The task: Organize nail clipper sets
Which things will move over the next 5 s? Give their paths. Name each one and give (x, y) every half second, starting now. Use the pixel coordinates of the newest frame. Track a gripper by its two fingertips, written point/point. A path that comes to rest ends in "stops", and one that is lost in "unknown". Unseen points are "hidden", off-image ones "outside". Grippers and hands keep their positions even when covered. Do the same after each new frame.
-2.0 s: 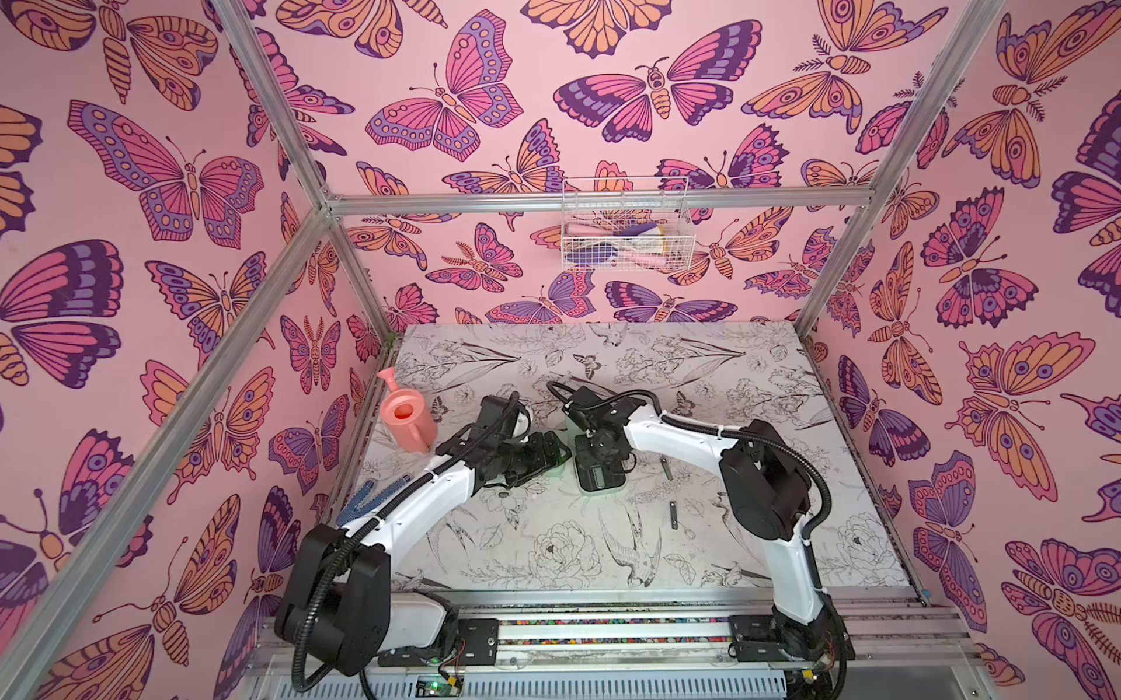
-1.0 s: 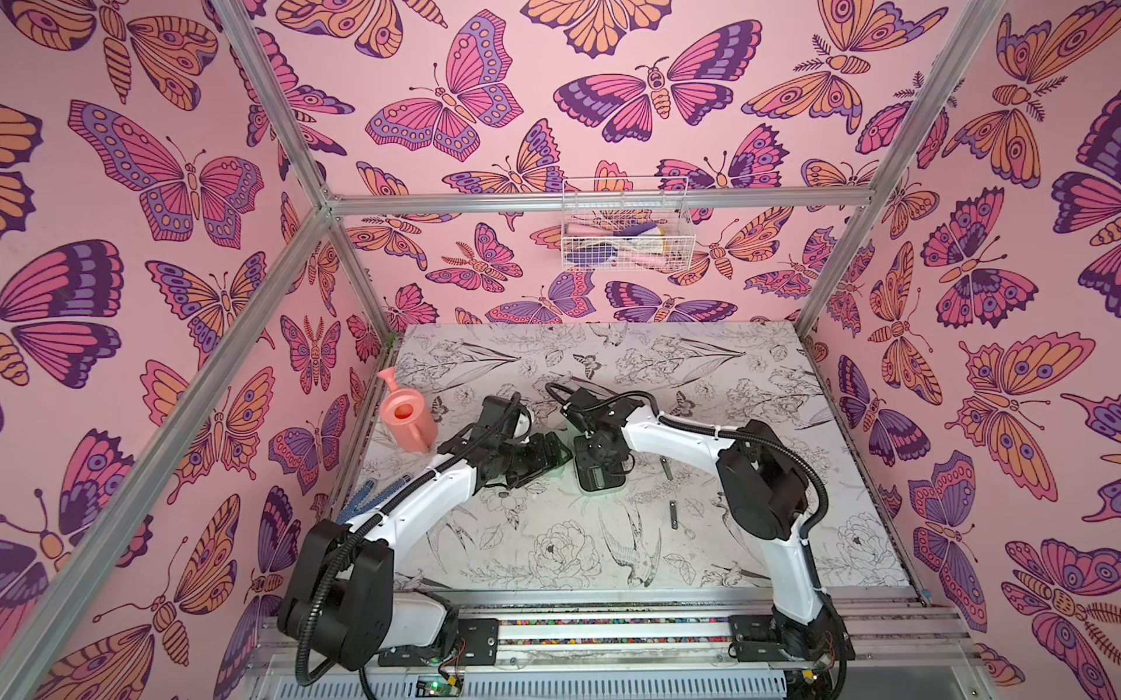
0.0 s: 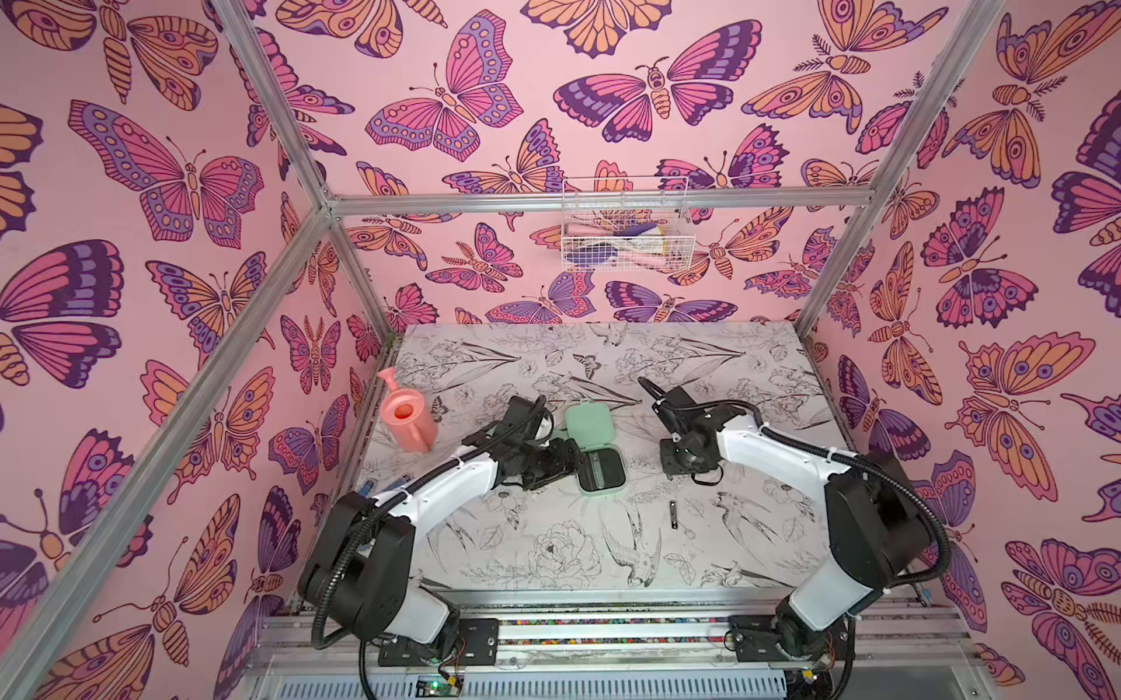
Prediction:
robot's right gripper: (670, 465)/(686, 464) (659, 468)/(673, 468) (660, 466)/(667, 465) (660, 466)/(666, 465) (659, 466)/(667, 465) (660, 466)/(666, 466) (660, 464)/(665, 463) (612, 454)/(617, 453) (602, 470)/(606, 469) stops

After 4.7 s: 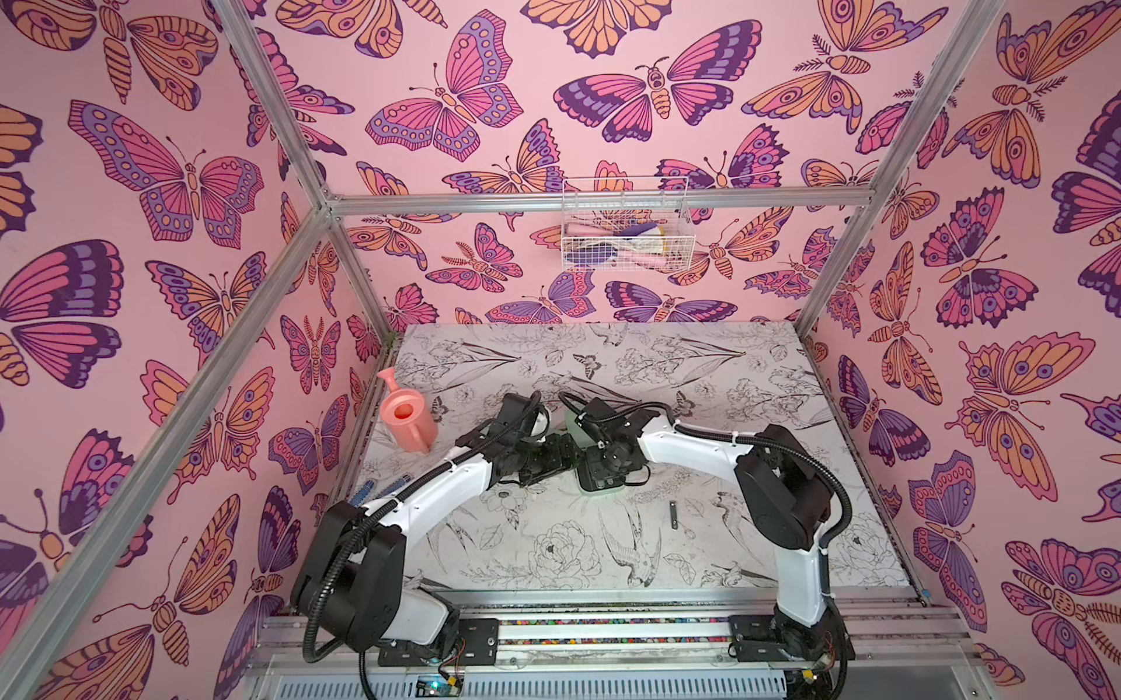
robot's right gripper: (603, 469)/(607, 468) (601, 470)/(610, 469) (595, 463)/(606, 461) (600, 460)/(604, 460) (605, 474)/(607, 473) (605, 474)/(607, 474) (608, 475)/(610, 475) (612, 470)/(617, 469) (662, 493)/(680, 491) (674, 513)/(687, 515) (668, 511)/(673, 512)

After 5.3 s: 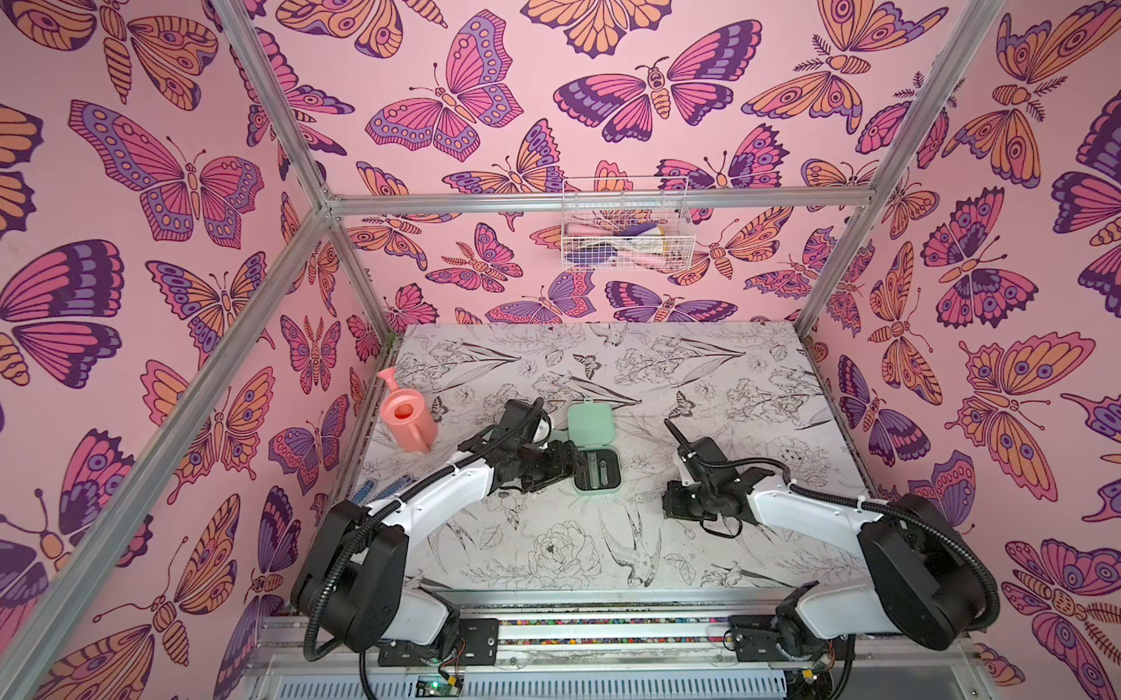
robot's right gripper: (665, 507)/(667, 507) (697, 498)/(700, 498) (700, 498)/(702, 498) (691, 497)/(695, 495) (675, 497)/(691, 493) (679, 506)/(695, 508) (672, 494)/(679, 495) (676, 490)/(679, 491) (715, 487)/(718, 487) (737, 467)/(739, 466) (733, 461)/(739, 457)

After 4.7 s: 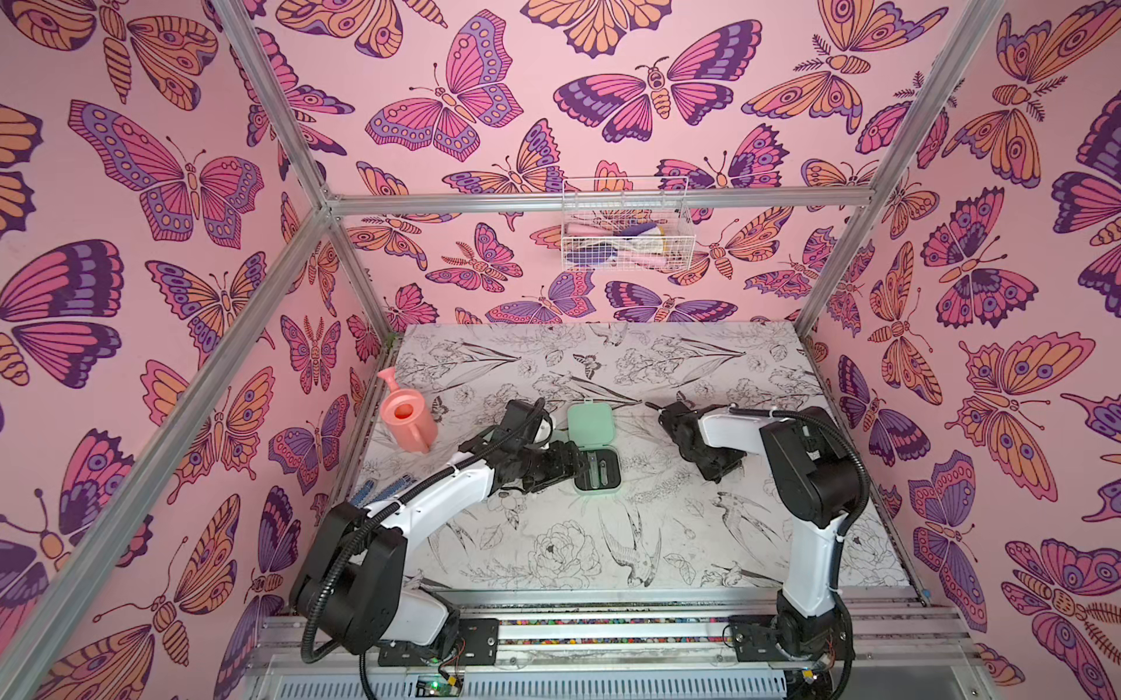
robot's right gripper: (737, 464)/(739, 463) (732, 461)/(740, 456) (716, 454)/(728, 450) (718, 450)/(732, 450) (720, 457)/(734, 457) (722, 452)/(736, 452) (725, 452)/(732, 452) (726, 452)/(731, 452) (706, 441)/(711, 441) (618, 461)/(623, 461) (608, 466)/(613, 466)

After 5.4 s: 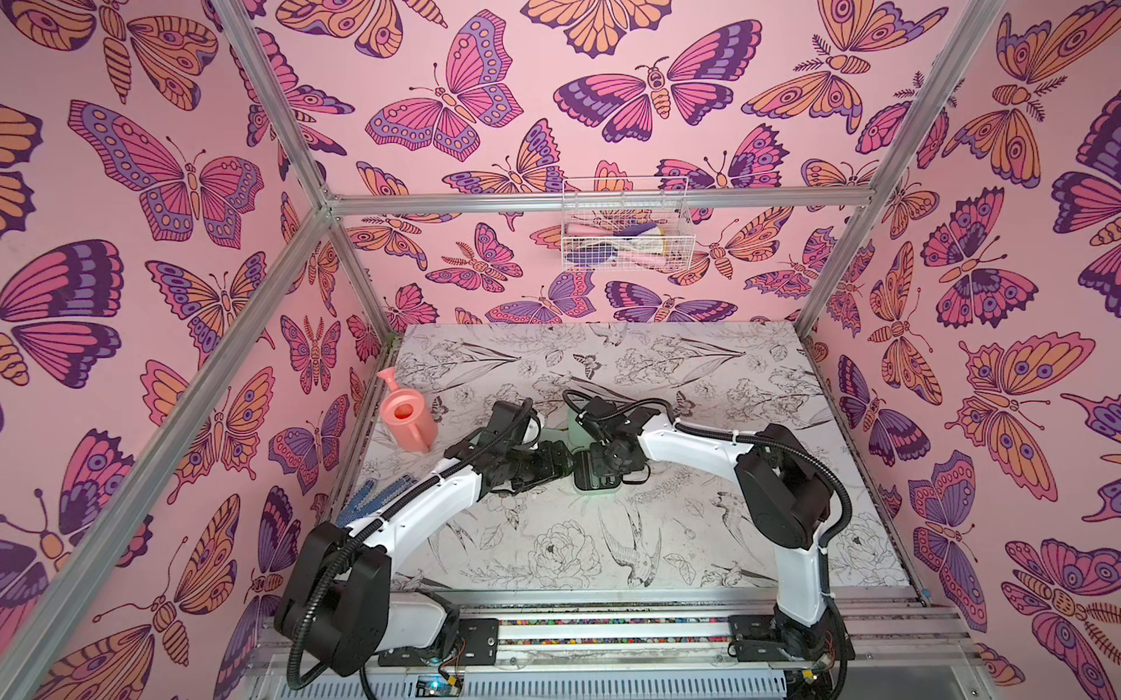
robot's right gripper: (606, 466)/(611, 466) (606, 467)/(611, 467) (606, 467)/(611, 467) (606, 468)/(614, 467) (605, 469)/(614, 468) (606, 464)/(613, 463) (607, 467)/(609, 466) (607, 472)/(609, 472) (606, 472)/(608, 472) (597, 475)/(600, 475) (592, 481)/(593, 480)

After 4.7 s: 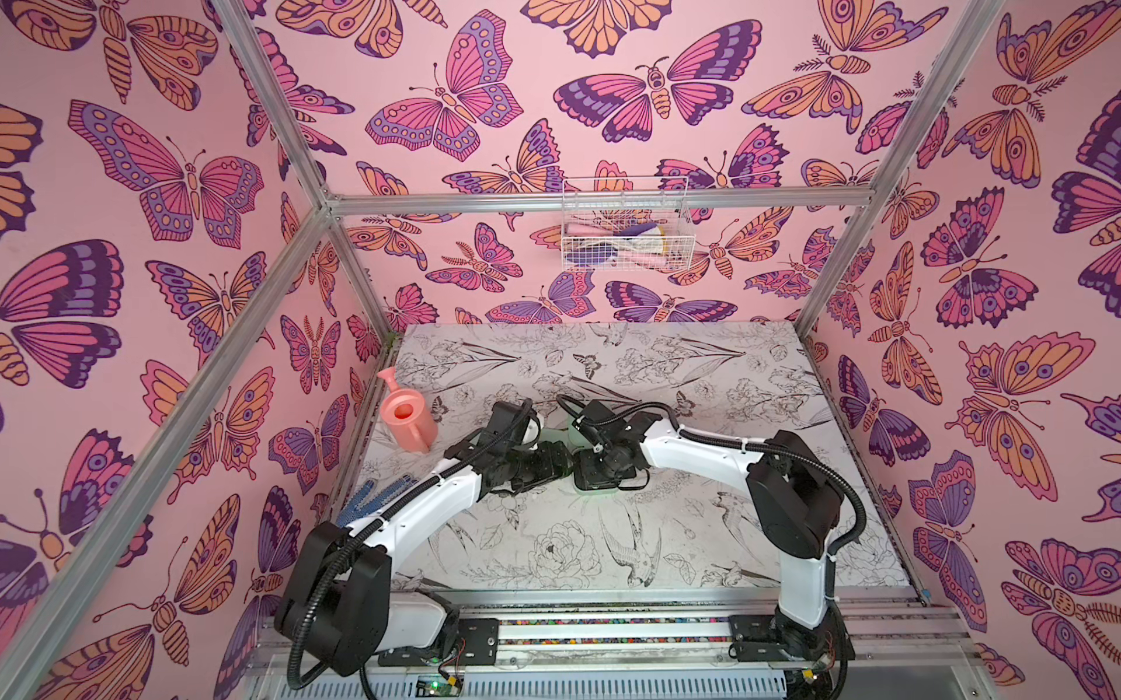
robot's left gripper: (551, 475)/(577, 464) (551, 475)/(577, 465) (551, 475)/(577, 464) (551, 475)/(577, 464) (551, 475)/(577, 465) (551, 475)/(577, 465) (550, 474)/(577, 464) (535, 447)/(564, 435) (546, 404)/(572, 390) (555, 402)/(579, 391) (558, 398)/(582, 387)
robot's right gripper: (593, 477)/(596, 477) (595, 480)/(596, 480) (597, 479)/(598, 479) (596, 476)/(597, 476) (601, 478)/(602, 477) (603, 476)/(604, 475) (603, 475)/(605, 475) (604, 466)/(606, 465) (612, 493)/(637, 500) (583, 477)/(602, 494) (602, 455)/(619, 474)

